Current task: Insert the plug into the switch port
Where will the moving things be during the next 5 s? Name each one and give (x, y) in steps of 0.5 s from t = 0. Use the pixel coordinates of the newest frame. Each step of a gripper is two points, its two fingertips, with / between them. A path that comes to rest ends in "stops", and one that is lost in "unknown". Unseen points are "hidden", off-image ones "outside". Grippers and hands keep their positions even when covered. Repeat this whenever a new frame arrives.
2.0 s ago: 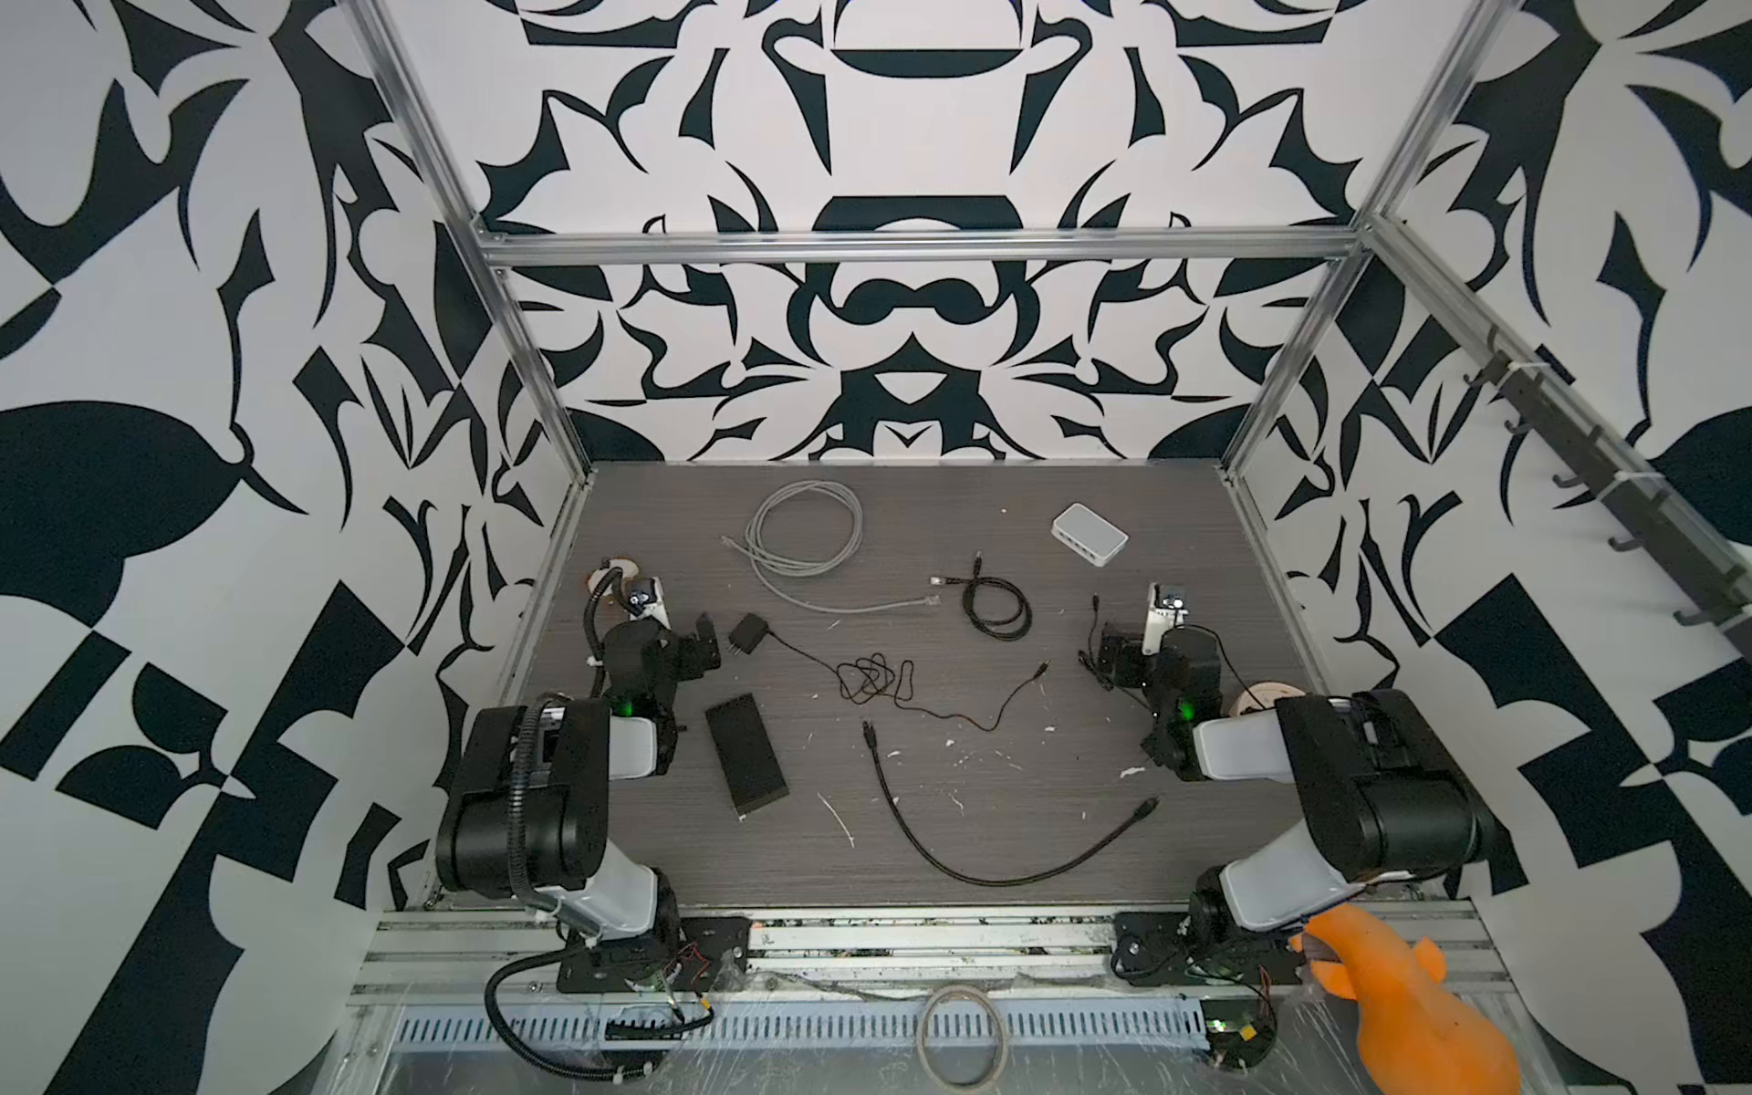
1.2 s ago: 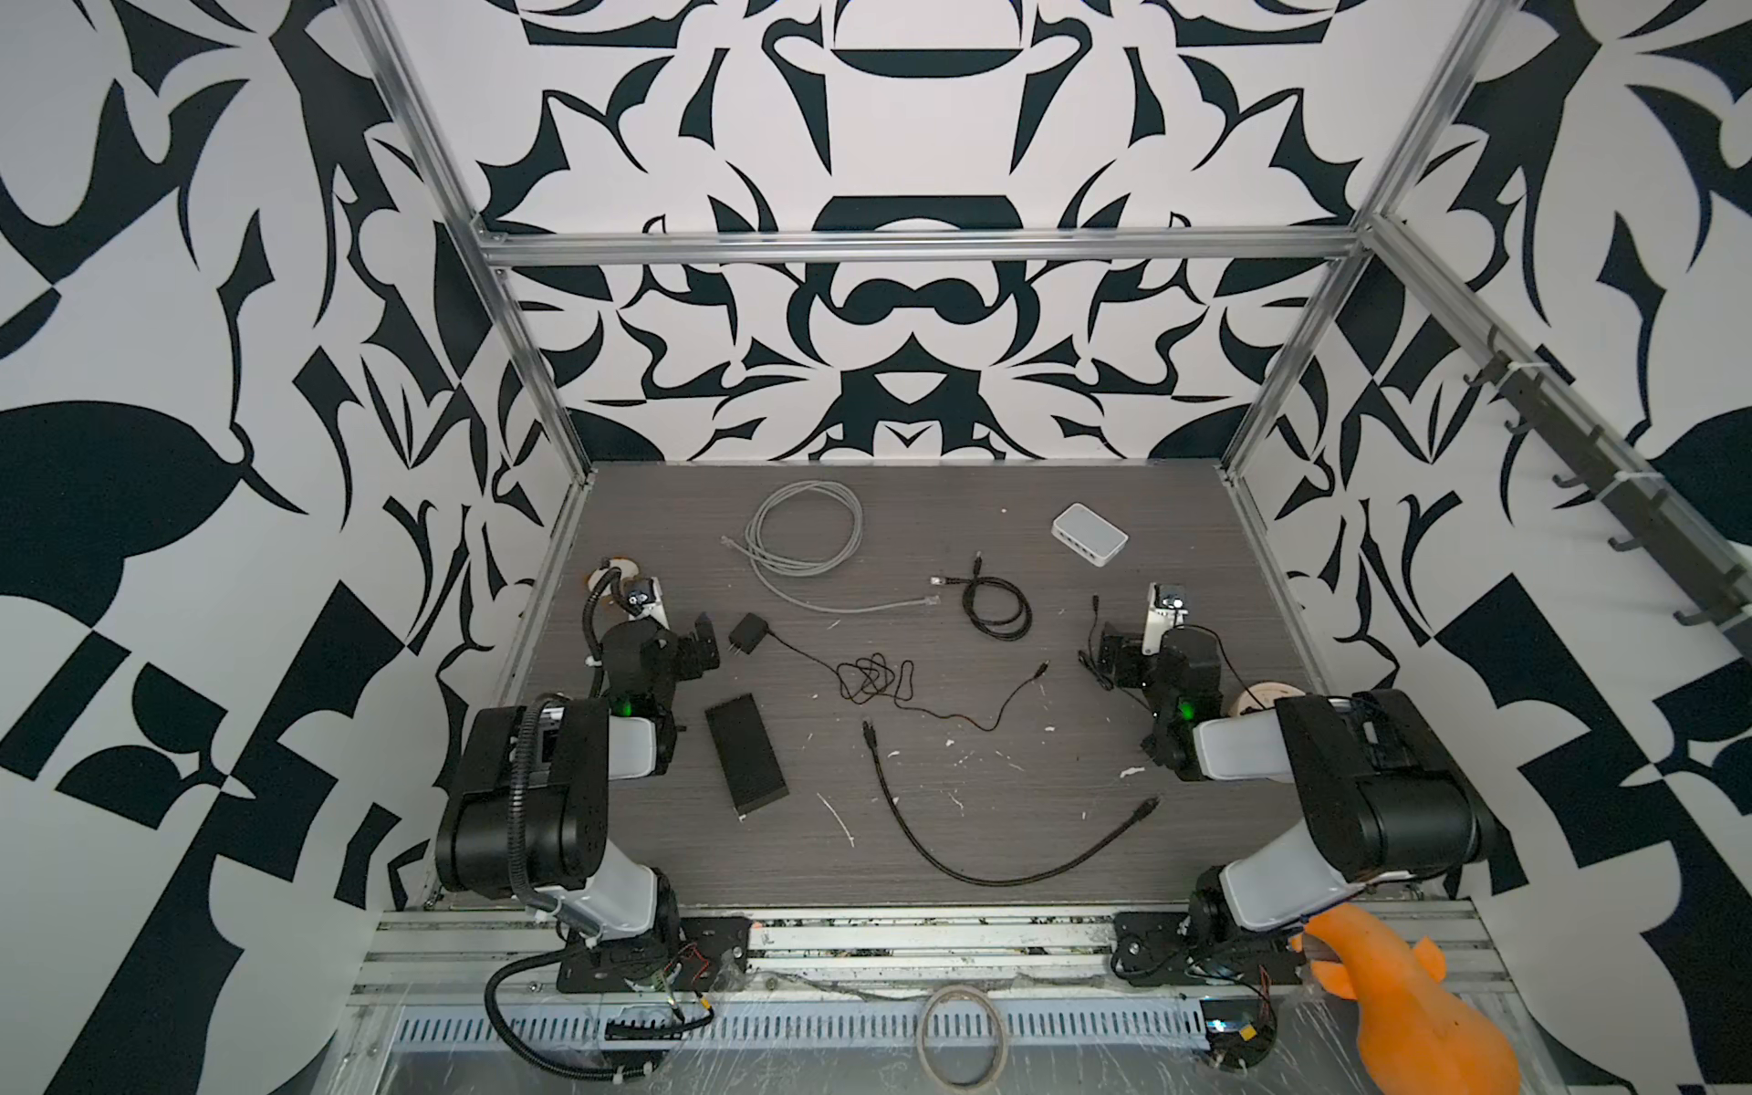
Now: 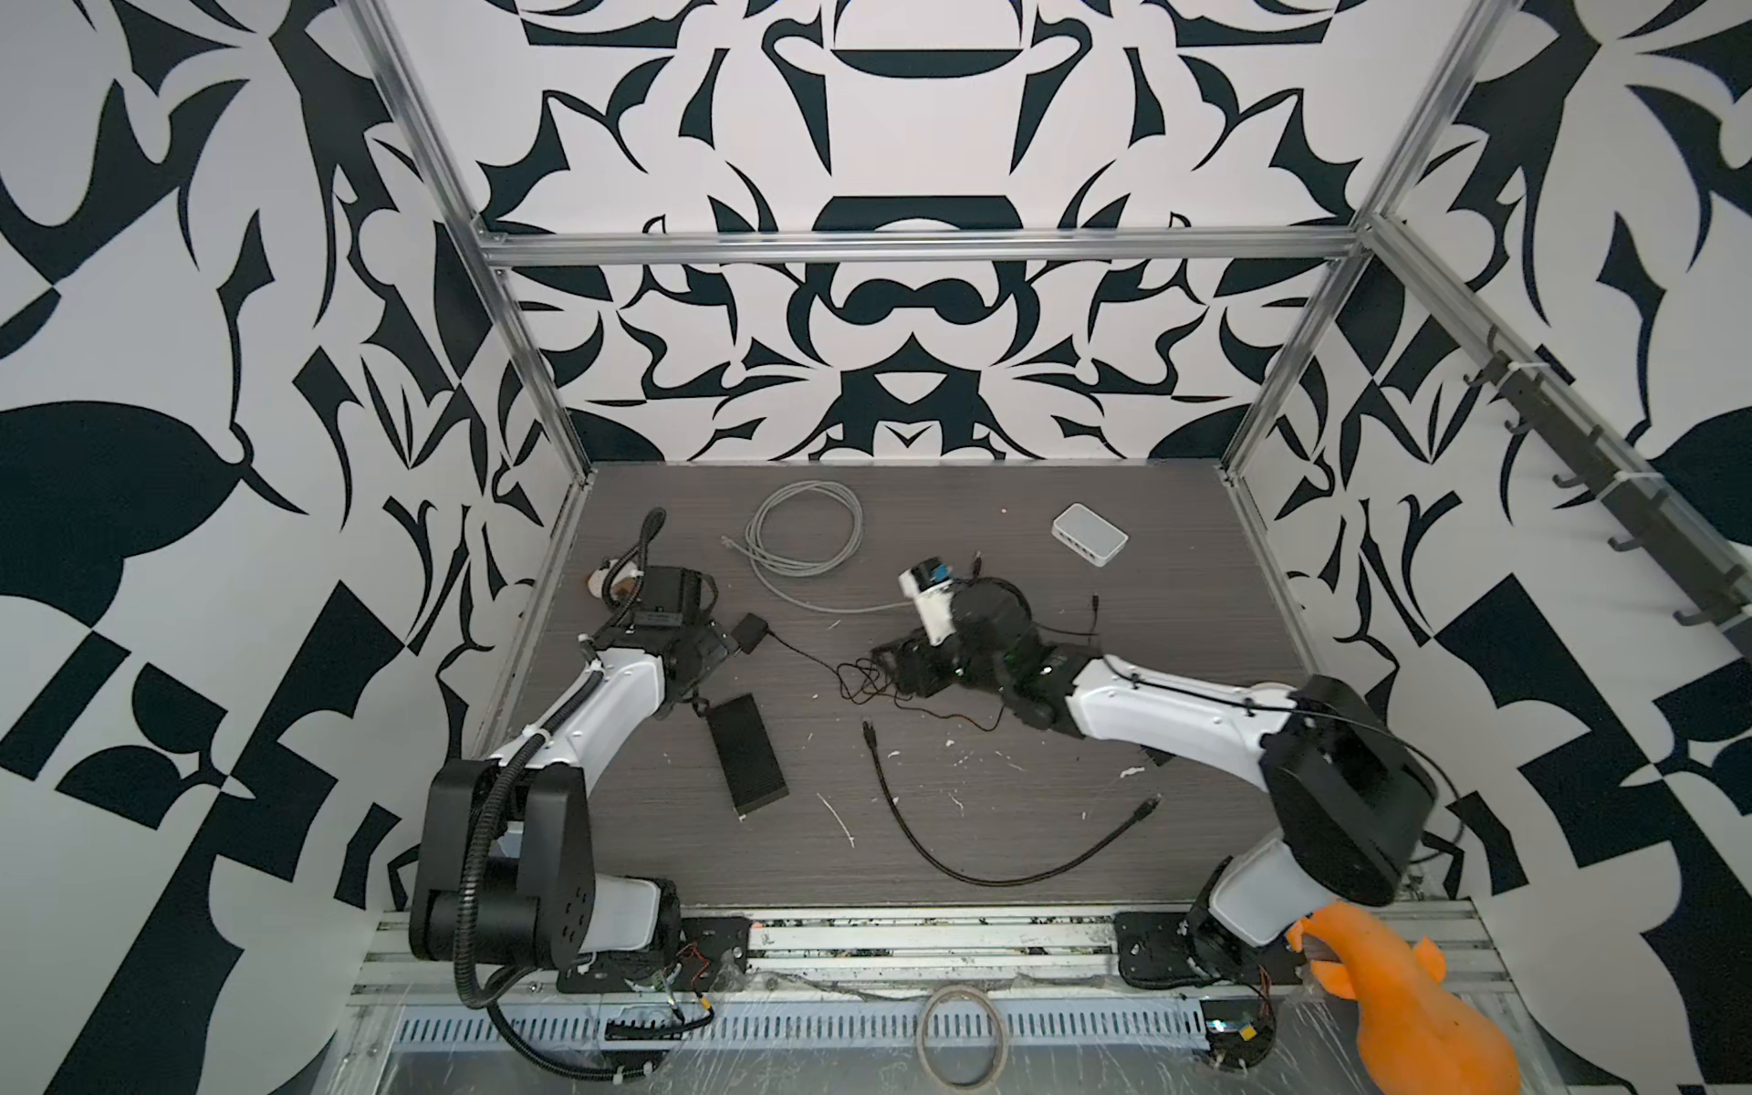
black network switch: (745, 753) (745, 753) (745, 753) (745, 753) (769, 731) (777, 714) stops
black ethernet cable: (988, 838) (988, 838) (988, 838) (988, 838) (988, 838) (988, 838) (991, 832) (994, 829) (994, 829) (1009, 796) (1008, 775)
robot's left gripper: (664, 688)/(711, 644) (700, 733)/(741, 691) (744, 705)/(782, 676) (702, 732)/(752, 702) (740, 714)/(778, 696) (754, 686)/(795, 676) (763, 662)/(807, 650) (805, 671)/(844, 658) (755, 662)/(800, 644) (774, 662)/(811, 648) (810, 674)/(839, 662)
robot's right gripper: (875, 652)/(911, 636) (775, 762)/(801, 747) (828, 737)/(855, 725) (865, 730)/(897, 715) (872, 743)/(893, 731) (871, 771)/(890, 759) (879, 760)/(885, 756) (901, 710)/(910, 701) (875, 753)/(890, 745) (887, 740)/(888, 740) (883, 707)/(884, 707)

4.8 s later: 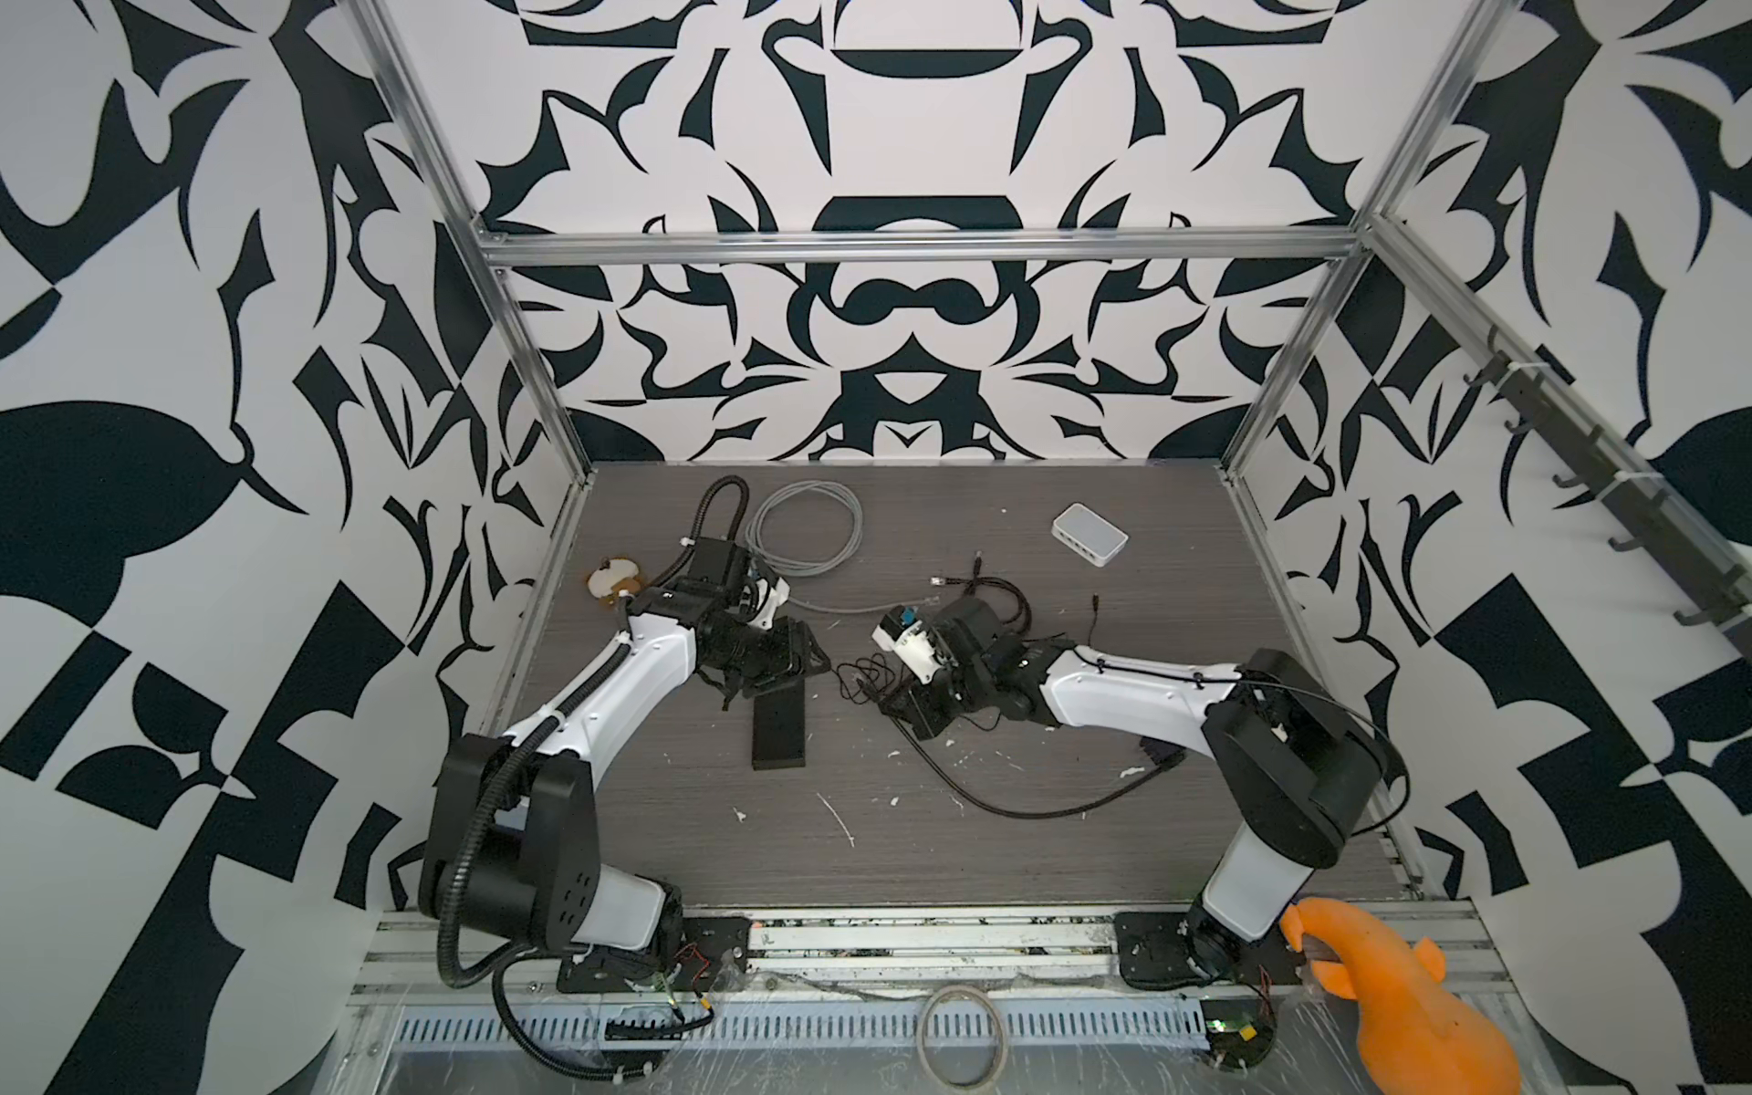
robot's left gripper: (795, 678)/(827, 667) (829, 670)/(851, 658) (835, 673)/(853, 664) (841, 675)/(850, 670) (841, 678)/(852, 671) (841, 675)/(852, 668) (841, 670)/(849, 665) (840, 679)/(849, 673) (845, 676)/(848, 674) stops

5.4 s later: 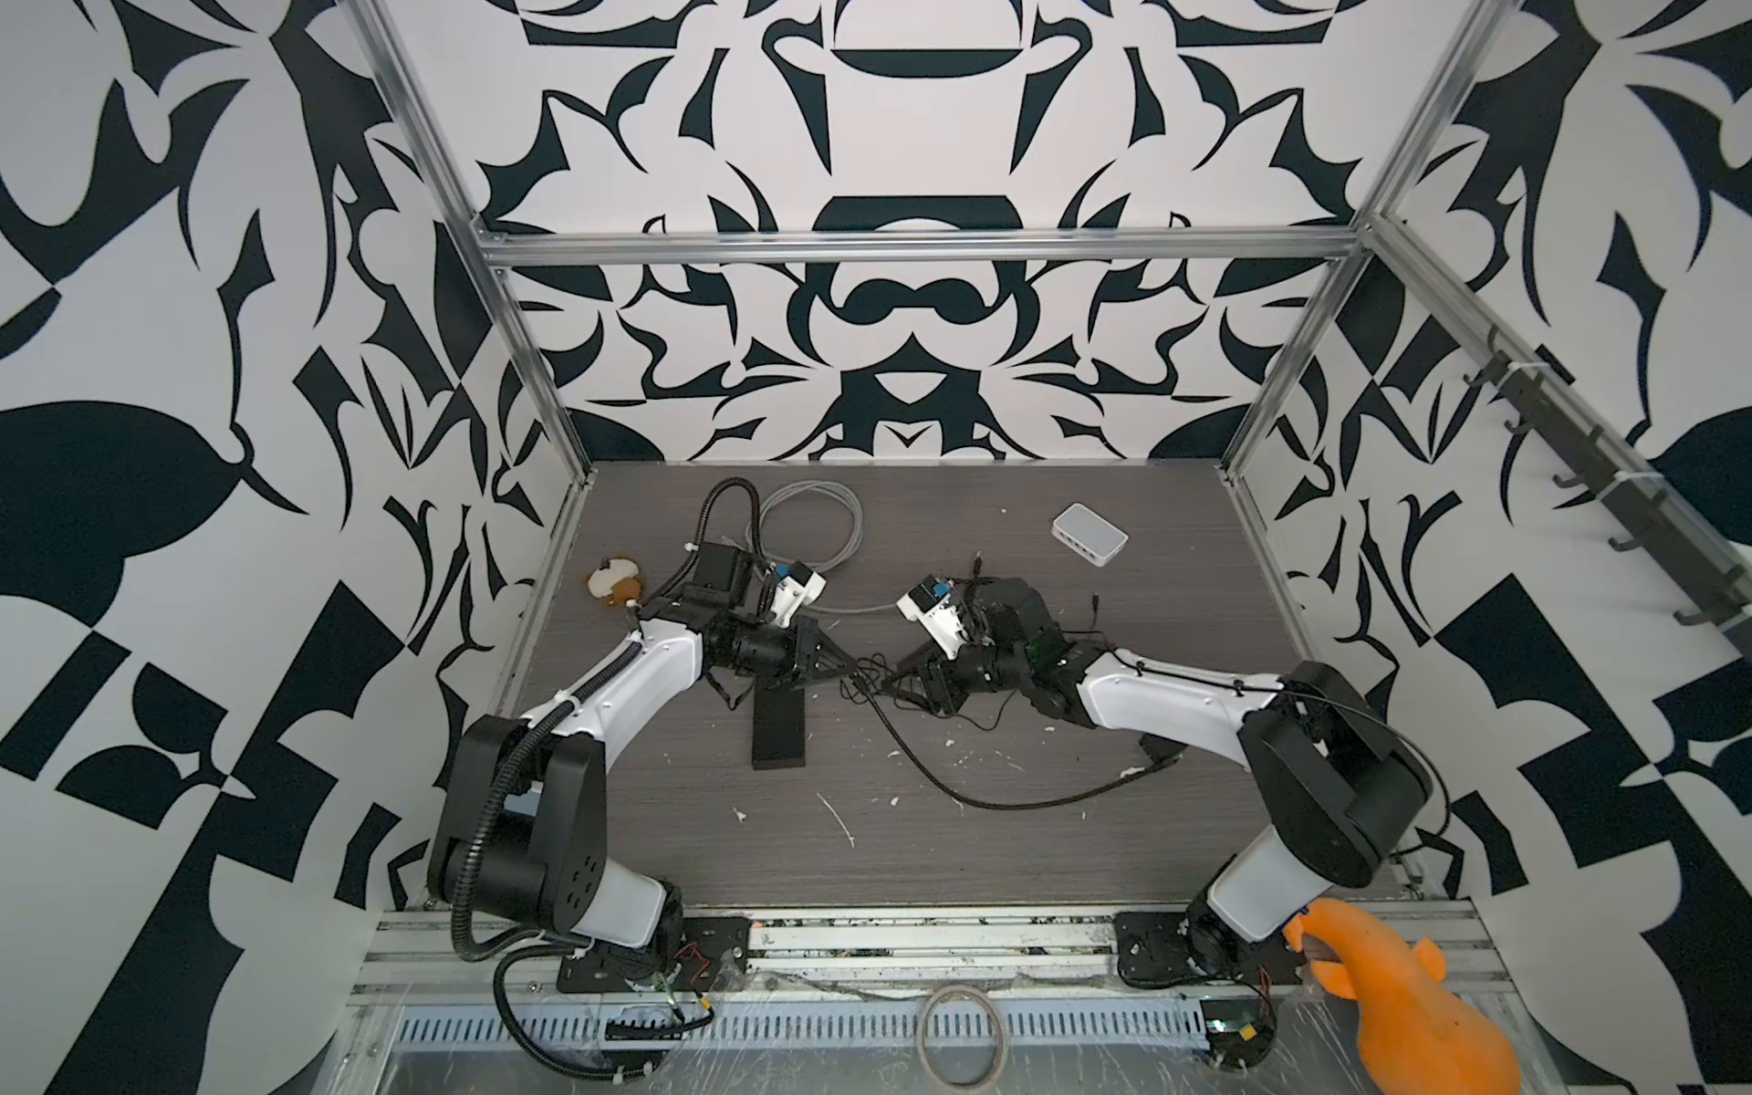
robot's left gripper: (851, 668)/(853, 667) (847, 668)/(850, 667) (847, 668)/(849, 666) (846, 665)/(848, 664) (828, 671)/(850, 660) (741, 702)/(771, 681) (758, 727)/(788, 708) (759, 718)/(788, 702) (759, 719)/(788, 701) (756, 727)/(781, 705) (753, 734)/(777, 709)
robot's right gripper: (882, 687)/(895, 671) (865, 697)/(878, 678) (858, 693)/(867, 680) (854, 688)/(857, 684) (855, 692)/(856, 690) (846, 760)/(846, 758) (838, 769)/(838, 767) (832, 755)/(832, 753) (826, 750)/(827, 748) stops

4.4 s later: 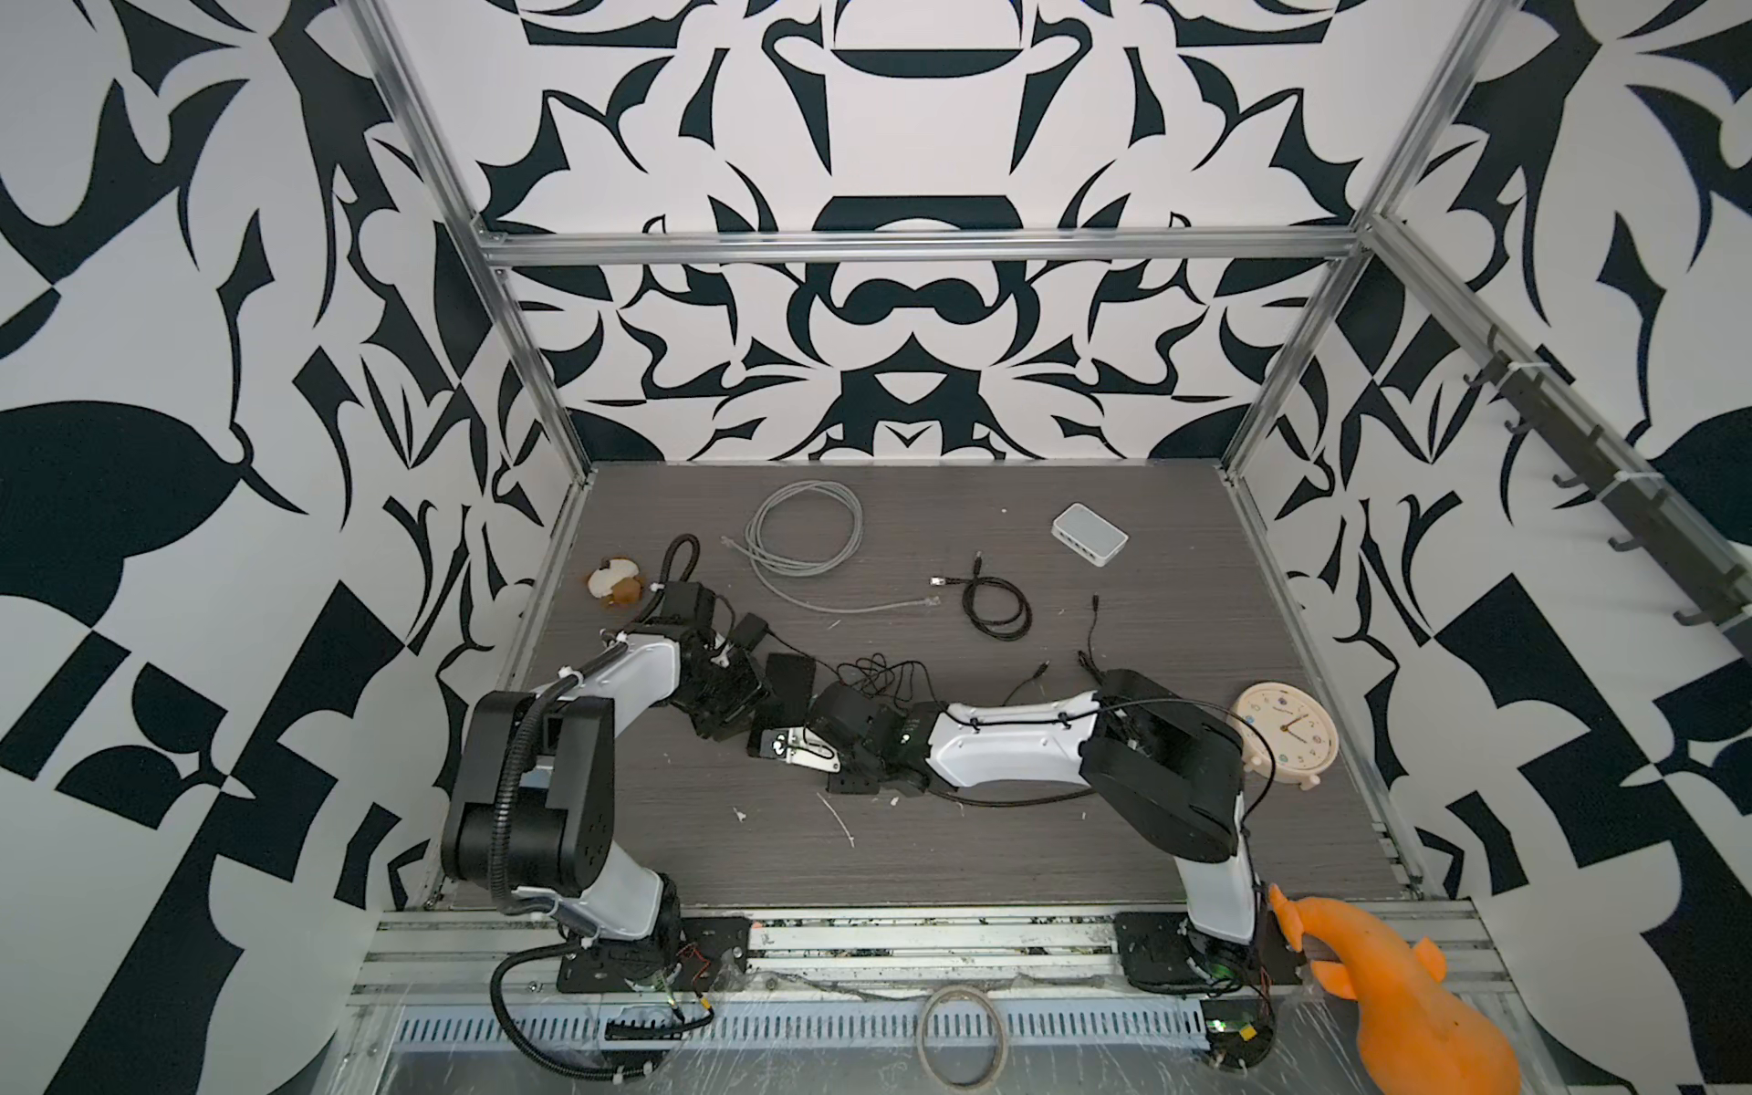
robot's left gripper: (757, 726)/(783, 704) (753, 734)/(776, 709) (754, 732)/(775, 707) (753, 728)/(774, 704) (744, 728)/(767, 703) (753, 753)/(777, 727) (752, 756)/(777, 728) (752, 756)/(777, 728) (753, 754)/(777, 727) (754, 768)/(777, 742) (758, 768)/(781, 744)
robot's right gripper: (825, 746)/(825, 744) (817, 746)/(817, 745) (815, 745)/(815, 744) (812, 743)/(812, 741) (805, 751)/(806, 744) (819, 794)/(820, 766) (819, 814)/(819, 788) (815, 773)/(818, 745) (823, 785)/(825, 764) stops

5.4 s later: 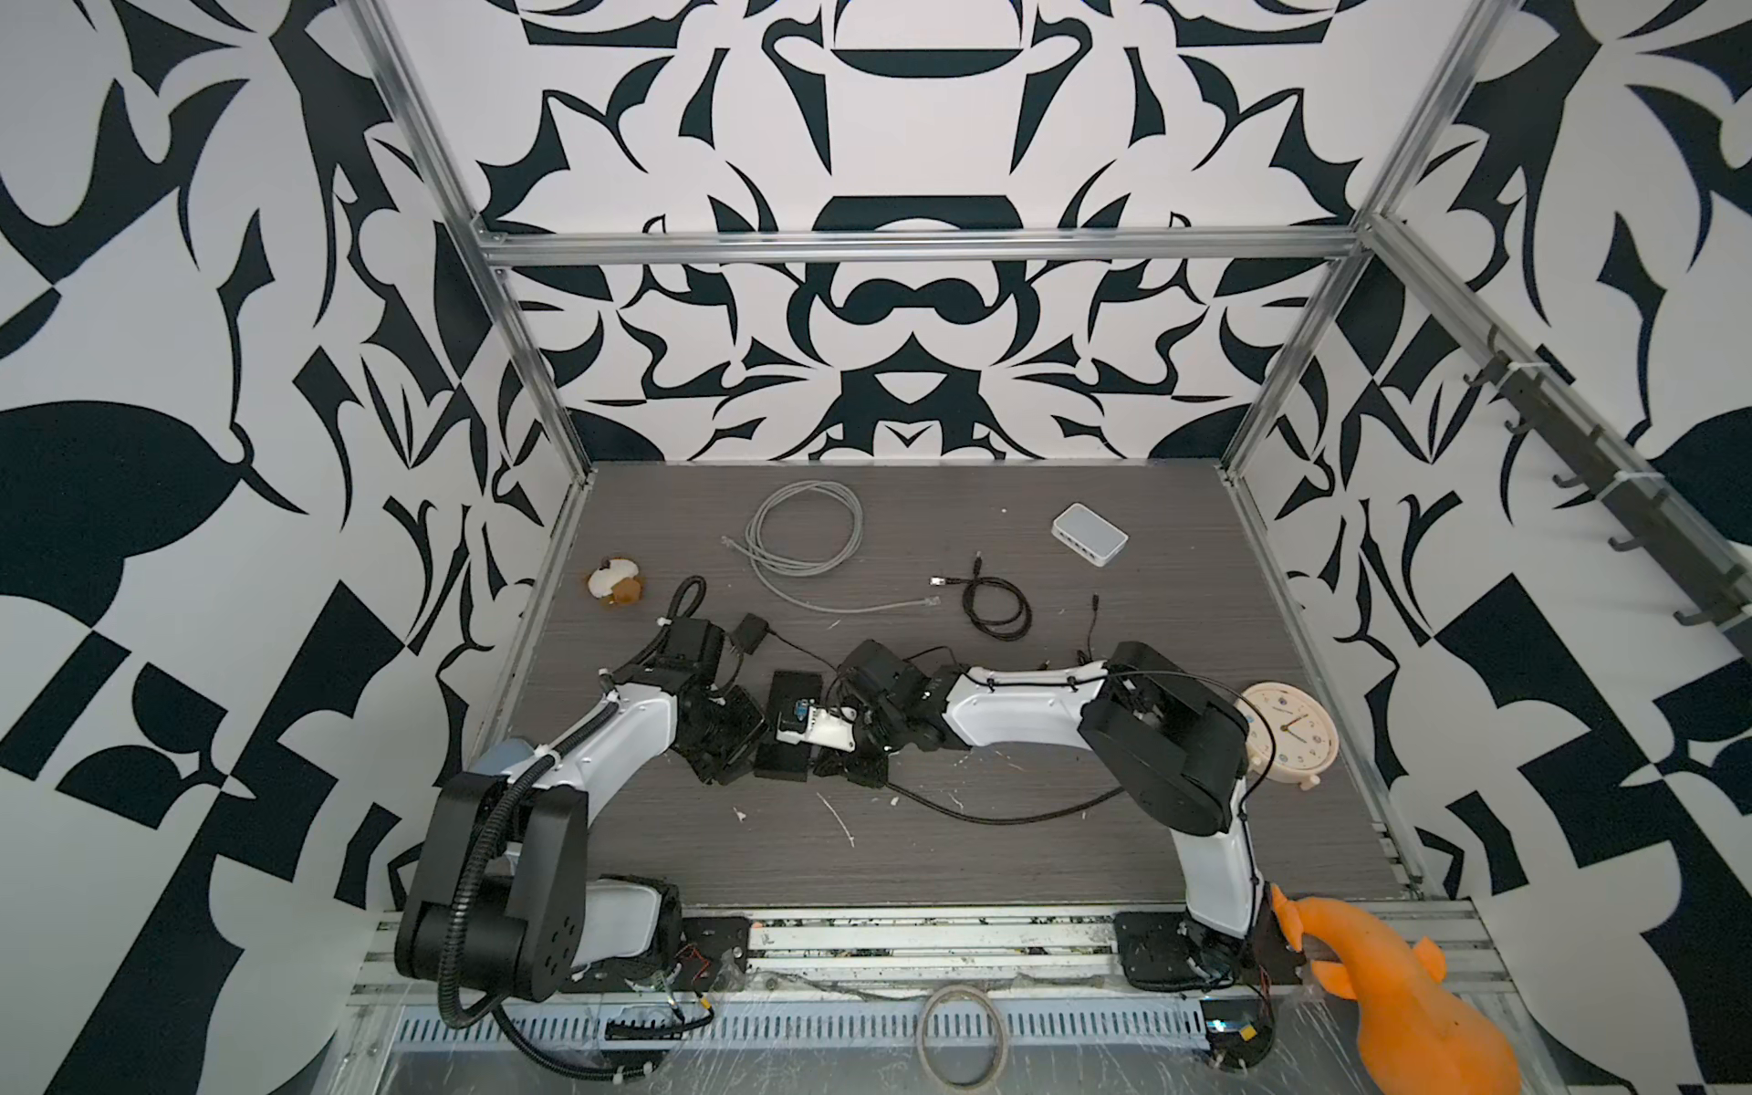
robot's left gripper: (759, 768)/(781, 744) (751, 763)/(781, 734) (724, 710)/(758, 681) (752, 728)/(804, 718) (765, 712)/(816, 711) (763, 705)/(814, 705) (761, 678)/(815, 677) (763, 676)/(815, 675) (762, 677)/(814, 678) (759, 697)/(815, 700) (759, 714)/(823, 710)
robot's right gripper: (815, 774)/(816, 770) (815, 773)/(816, 768) (857, 744)/(863, 717) (915, 684)/(934, 666) (953, 668)/(977, 658) (1037, 652)/(1062, 659) (1038, 671)/(1059, 678) (1020, 654)/(1041, 661) (1023, 665)/(1030, 667) (1025, 662)/(1025, 662) (1013, 640)/(1013, 640)

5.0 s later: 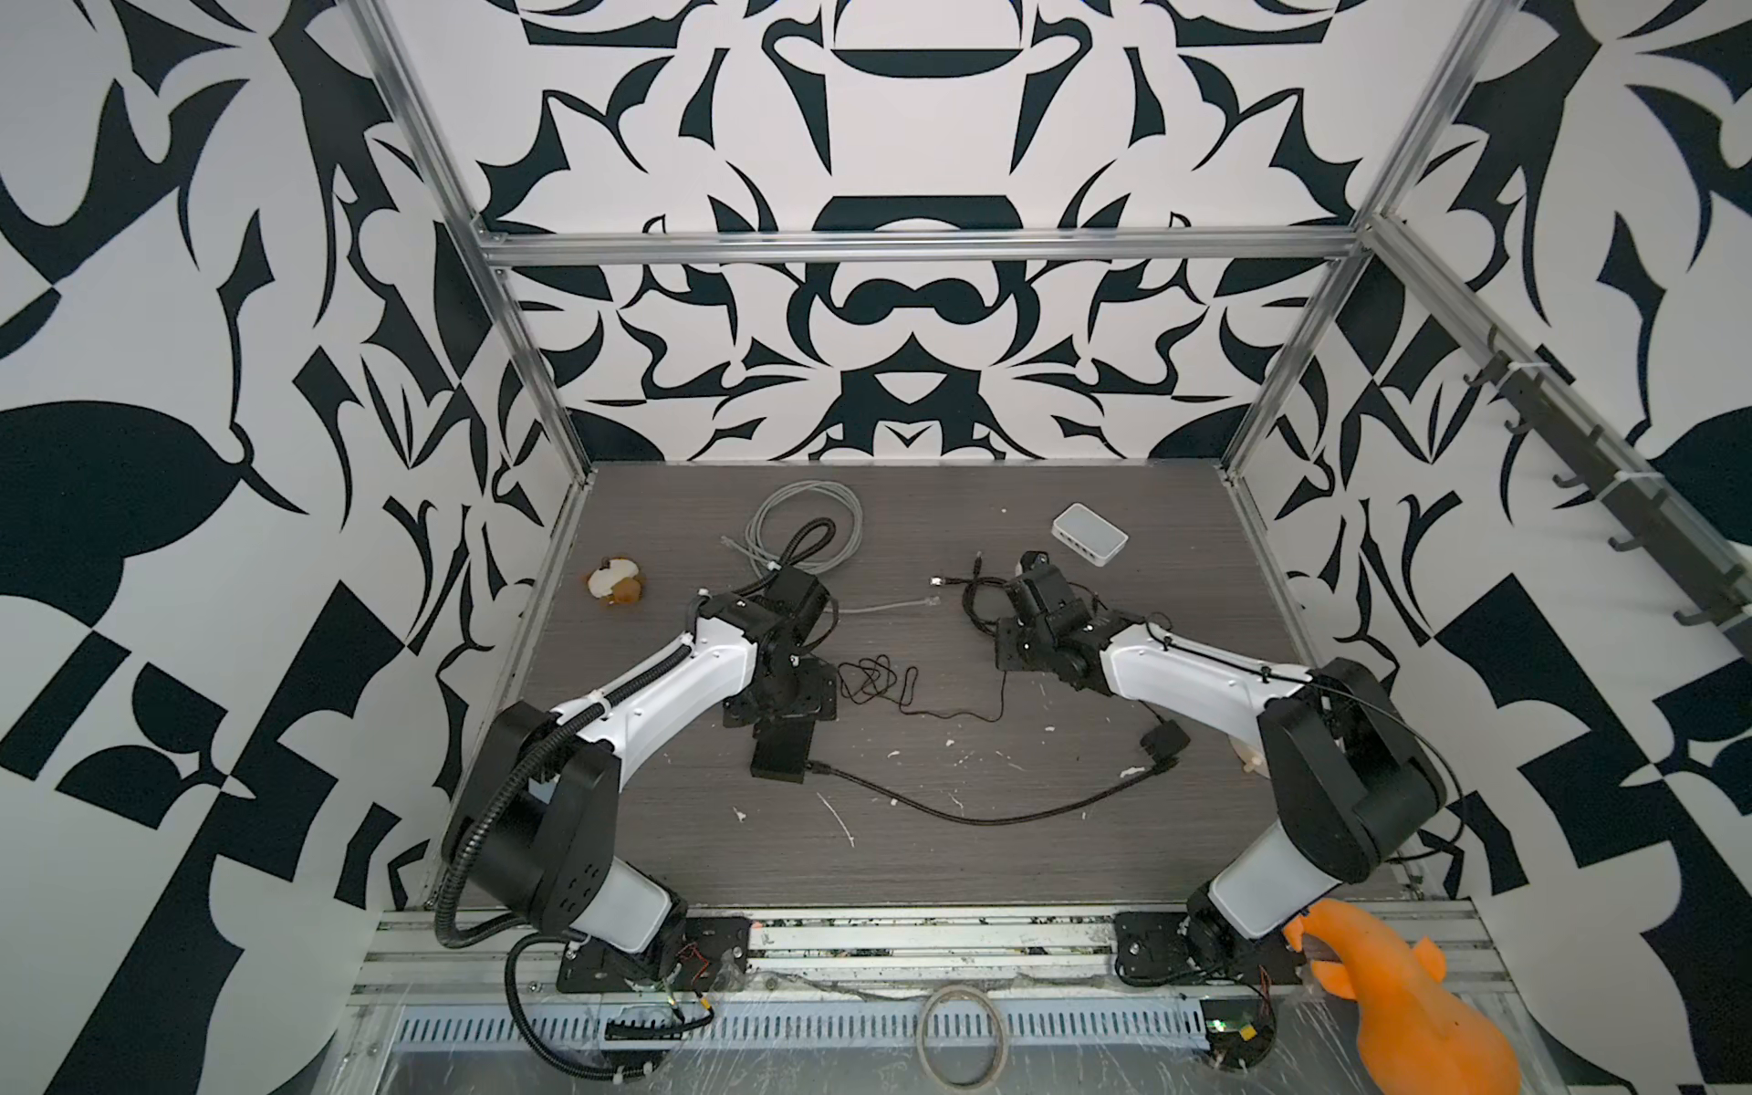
black network switch: (786, 725) (788, 724) (802, 714) (809, 706) (812, 689) (802, 667) (786, 639) (782, 633) (792, 643) (808, 646) (821, 643)
black ethernet cable: (988, 794) (987, 796) (980, 805) (943, 833) (900, 849) (884, 828) (865, 797) (856, 785) (855, 789) (866, 805) (873, 810)
black power adapter with thin cord: (876, 676) (876, 676) (879, 676) (882, 672) (882, 667) (875, 658) (865, 645) stops
robot's left gripper: (757, 715)/(822, 711) (763, 721)/(818, 724) (786, 696)/(826, 715) (812, 688)/(836, 720) (817, 664)/(829, 701) (809, 638)/(821, 675) (789, 622)/(803, 658) (790, 615)/(798, 652) (806, 624)/(807, 663) (821, 624)/(822, 664) (834, 622)/(833, 664)
robot's right gripper: (1012, 640)/(1012, 640) (999, 640)/(999, 640) (983, 630)/(984, 630) (955, 654)/(955, 653) (926, 670)/(926, 670) (898, 671)/(898, 671) (887, 639)/(887, 639) (885, 623)/(885, 623) (879, 633)/(879, 632) (879, 643)/(879, 643) (893, 637)/(893, 636)

